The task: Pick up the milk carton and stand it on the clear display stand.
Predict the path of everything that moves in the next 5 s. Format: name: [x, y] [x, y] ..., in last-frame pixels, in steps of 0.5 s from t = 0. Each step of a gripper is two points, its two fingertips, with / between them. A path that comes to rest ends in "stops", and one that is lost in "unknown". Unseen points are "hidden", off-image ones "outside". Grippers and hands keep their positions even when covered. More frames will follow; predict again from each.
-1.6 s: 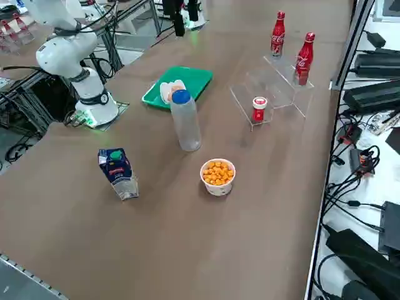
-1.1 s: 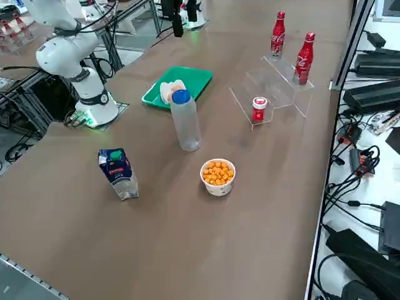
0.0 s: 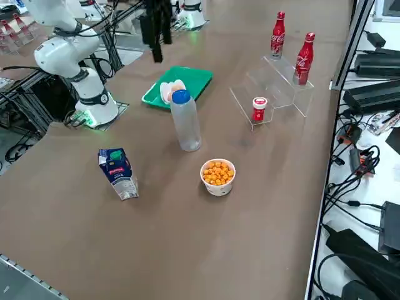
gripper: [159, 62]/[169, 44] [149, 98]/[150, 78] [138, 127]/[134, 106] [133, 141]/[126, 121] [126, 157]/[117, 137] [121, 159]/[115, 139] [118, 162]/[114, 143] [116, 166]/[113, 146] [115, 169]/[112, 150] [116, 172]/[113, 153] [117, 171]/[115, 159]

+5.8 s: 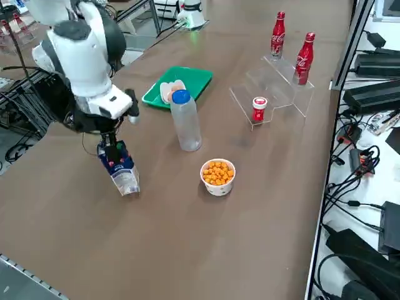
blue and white milk carton: [119, 168] [146, 137] [174, 106] [201, 80] [226, 68] [246, 59] [254, 61] [259, 64] [263, 66] [266, 66] [269, 66]
gripper: [117, 164]/[116, 154] [131, 127]/[130, 118] [165, 88]/[163, 80] [207, 65]/[204, 58] [236, 52]/[232, 45] [250, 49]/[246, 42] [257, 52]/[252, 46] [264, 53]/[259, 47] [267, 57]/[262, 51] [269, 57]/[264, 52] [272, 57]/[266, 50]

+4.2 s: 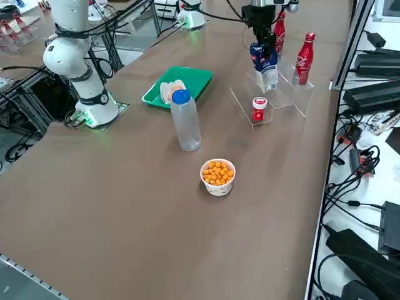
gripper: [268, 58]/[263, 52] [270, 57]/[265, 51] [274, 58]/[266, 49] [278, 54]/[269, 43] [282, 46]/[273, 35] [285, 41]/[276, 30] [276, 34]/[271, 23] [252, 29]/[254, 18] [225, 40]/[233, 26] [204, 44]/[215, 29] [184, 45]/[198, 29]

